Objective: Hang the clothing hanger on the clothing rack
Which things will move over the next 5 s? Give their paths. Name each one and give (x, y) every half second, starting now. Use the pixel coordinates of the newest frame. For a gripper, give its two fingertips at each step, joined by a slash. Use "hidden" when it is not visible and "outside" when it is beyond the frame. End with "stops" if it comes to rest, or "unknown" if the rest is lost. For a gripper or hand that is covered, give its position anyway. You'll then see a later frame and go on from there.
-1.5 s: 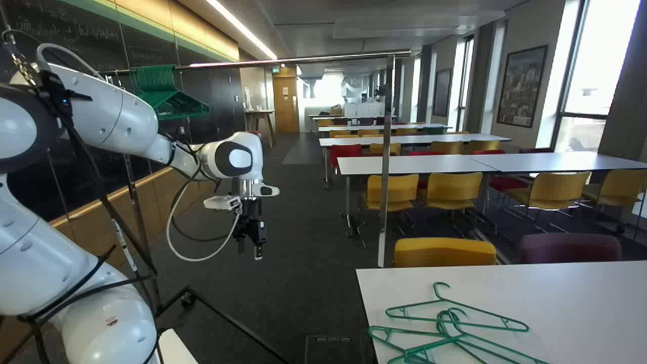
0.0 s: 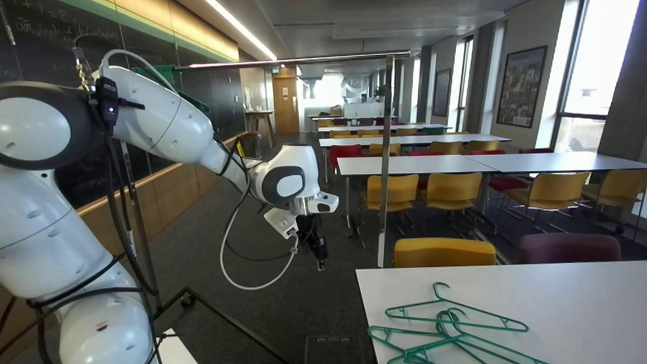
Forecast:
gripper: (323, 268)/(308, 254) (331, 267)/(317, 253) (333, 272)/(323, 257) (355, 292)/(351, 277) (379, 289)/(375, 273) (381, 288)/(377, 271) (380, 275)/(377, 258) (397, 293)/(398, 275) (414, 314)/(414, 295) (409, 315)/(409, 298) (405, 319)/(405, 303)

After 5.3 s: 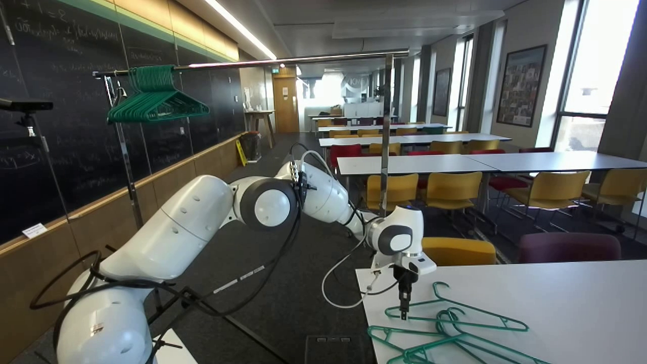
green plastic hanger: (455, 311) (455, 311) (453, 309) (458, 315) (470, 327) (472, 328) (471, 327) (468, 313) (464, 295) (443, 282) (412, 271)
gripper: (405, 319)/(405, 303) (401, 328)/(401, 311) (398, 332)/(398, 322) (400, 330)/(400, 328) (401, 329)/(401, 327) (408, 327)/(407, 318) (407, 325)/(406, 320) (407, 322)/(407, 320) (409, 312)/(409, 311) (398, 301)/(397, 299) (372, 289)/(371, 287)

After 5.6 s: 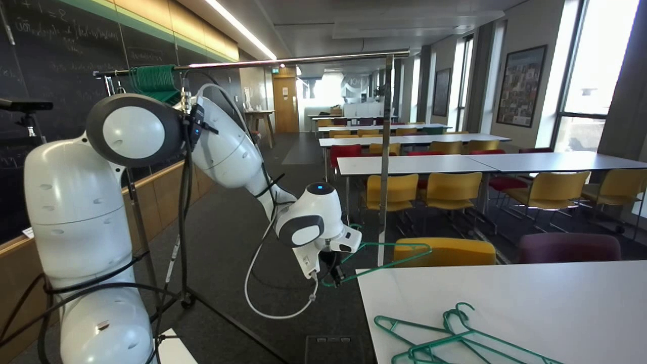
green plastic hanger: (375, 258) (342, 247) (308, 237) (291, 216) (299, 193) (311, 190) (308, 172) (302, 150) (295, 128) (290, 102) (290, 96)
gripper: (339, 285)/(338, 283) (304, 276)/(303, 274) (294, 267)/(292, 265) (285, 250)/(283, 248) (283, 226)/(281, 223) (293, 222)/(292, 220) (295, 223)/(294, 220) (287, 204)/(286, 201) (277, 159)/(276, 157) (281, 130)/(279, 128) (284, 125)/(283, 123)

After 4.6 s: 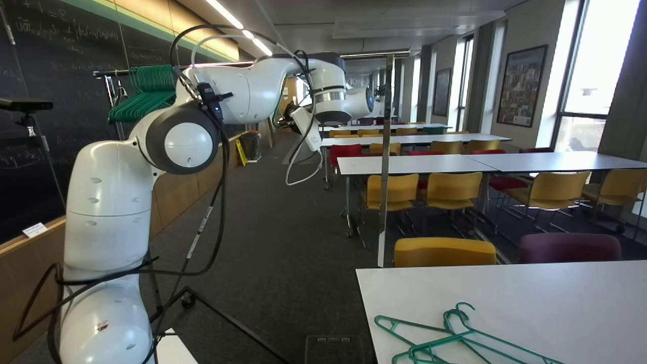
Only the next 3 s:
gripper: (282, 127)/(280, 125) (284, 126)/(283, 123) (278, 123)/(277, 121) (282, 130)/(277, 115) (312, 151)/(304, 129) (324, 192)/(307, 173) (329, 221)/(306, 209)

